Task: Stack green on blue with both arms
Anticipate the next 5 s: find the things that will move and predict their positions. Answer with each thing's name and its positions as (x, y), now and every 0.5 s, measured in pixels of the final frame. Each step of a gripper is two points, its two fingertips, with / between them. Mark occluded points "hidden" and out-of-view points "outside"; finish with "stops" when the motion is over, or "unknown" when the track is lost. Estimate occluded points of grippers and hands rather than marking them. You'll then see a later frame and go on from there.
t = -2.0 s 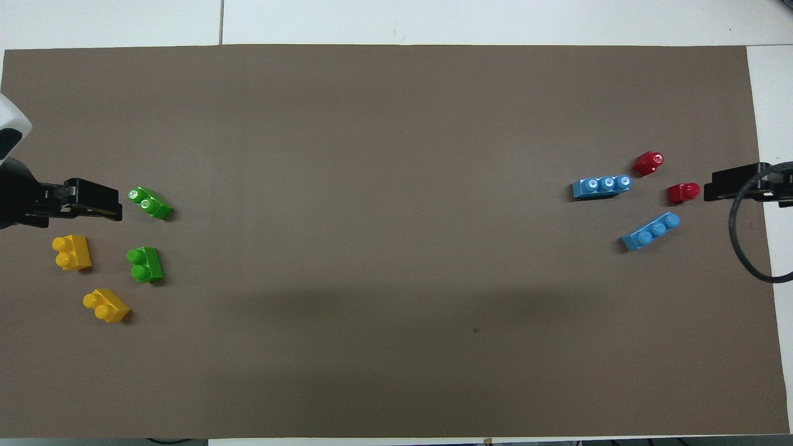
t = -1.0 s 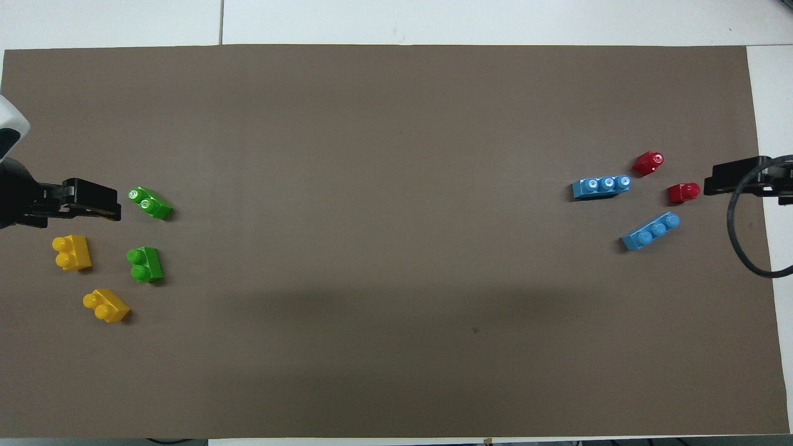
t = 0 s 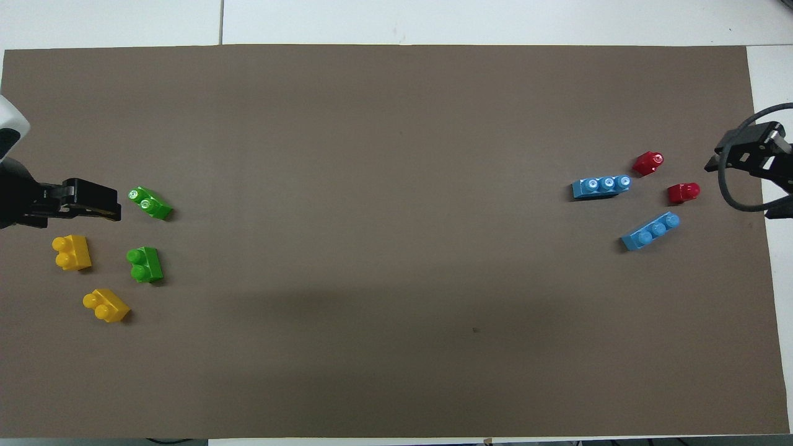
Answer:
robot's left gripper: (113, 212)/(44, 219) (113, 209)/(44, 221) (125, 203)/(68, 238) (120, 203)/(79, 246) (146, 189)/(114, 229) (144, 184)/(117, 223) (140, 178)/(114, 216) (144, 174)/(121, 211) (150, 172)/(130, 209) (151, 176)/(136, 205) (146, 183)/(139, 197)
robot's right gripper: (748, 220)/(701, 168) (709, 226)/(675, 169) (692, 222)/(664, 168) (678, 206)/(655, 155) (651, 189)/(638, 140) (645, 182)/(636, 133) (634, 191)/(625, 145) (624, 193)/(615, 149) (618, 204)/(607, 162) (619, 204)/(611, 162) (619, 198)/(613, 168)

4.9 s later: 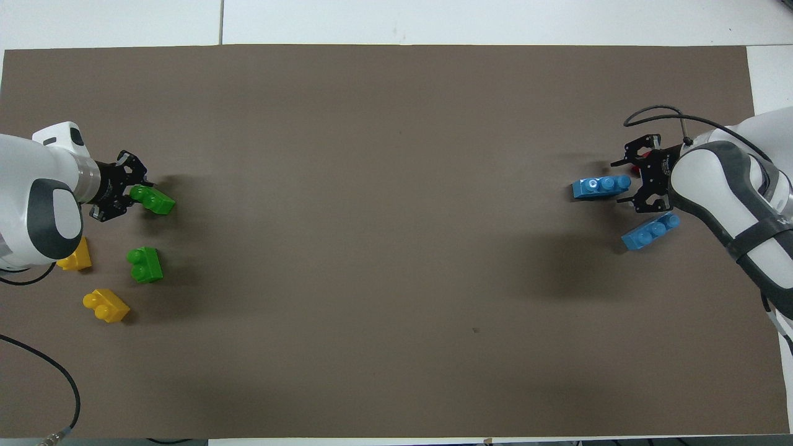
green two-stud brick: (152, 199) (152, 199) (139, 194) (154, 192) (196, 190) (241, 192) (321, 207) (375, 219) (393, 225) (402, 227) (410, 224)
blue three-stud brick: (601, 187) (601, 187) (589, 158) (514, 151) (434, 182) (421, 198) (411, 206) stops
robot's left gripper: (146, 183)/(139, 197) (145, 182)/(138, 196) (126, 182)/(119, 198) (144, 179)/(139, 196) (184, 183)/(184, 200) (230, 188)/(234, 205) (322, 201)/(327, 218) (365, 217)/(371, 235) (375, 219)/(381, 236) (385, 221)/(390, 237) (391, 219)/(395, 235)
robot's right gripper: (620, 201)/(614, 166) (616, 191)/(612, 175) (610, 172)/(605, 156) (533, 154)/(530, 135) (447, 192)/(445, 174) (438, 208)/(438, 191) (425, 217)/(425, 201) stops

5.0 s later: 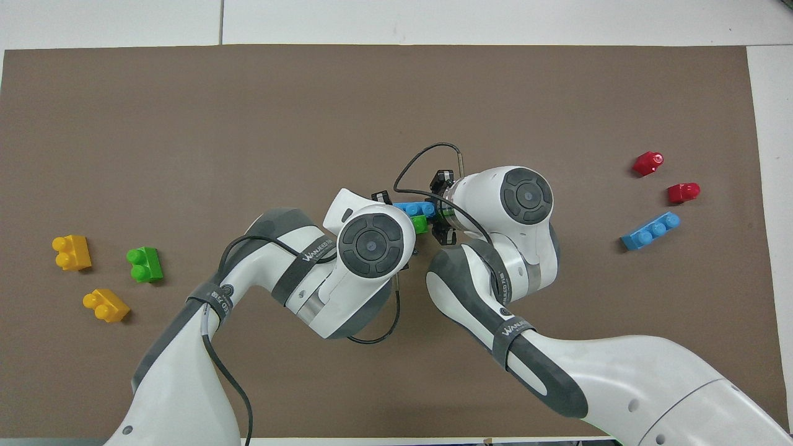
green two-stud brick: (410, 224) (410, 222) (404, 206) (407, 203) stops
robot's left gripper: (391, 219)/(395, 235) (390, 214)/(395, 230) (382, 198)/(387, 214) (387, 196)/(391, 212) (387, 199)/(392, 215) (382, 188)/(388, 222) (367, 176)/(375, 219) (337, 159)/(342, 202) (298, 142)/(297, 185) (259, 129)/(251, 172) (248, 126)/(231, 165)
robot's right gripper: (429, 217)/(428, 201) (430, 216)/(429, 200) (430, 214)/(430, 198) (432, 212)/(432, 196) (432, 213)/(431, 197) (432, 213)/(431, 197) (433, 216)/(432, 193) (437, 223)/(436, 180) (458, 215)/(458, 171) (539, 198)/(519, 155) (631, 170)/(586, 141)

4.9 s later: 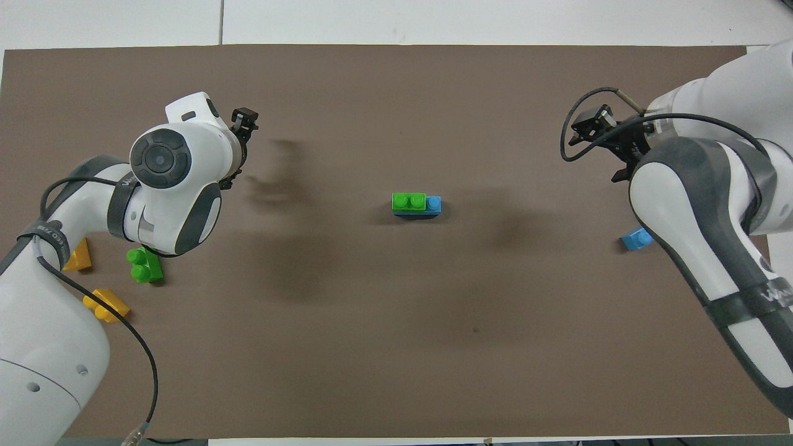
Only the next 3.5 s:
robot's left gripper: (252, 127)/(238, 167) (233, 127)/(209, 163) (215, 139)/(178, 167) (180, 161)/(128, 172) (144, 179)/(85, 182) (128, 203)/(66, 206) (121, 203)/(57, 206) (127, 204)/(64, 208)
robot's right gripper: (608, 177)/(570, 142) (679, 172)/(620, 158) (726, 188)/(657, 186) (749, 206)/(677, 205) (759, 206)/(687, 204) stops

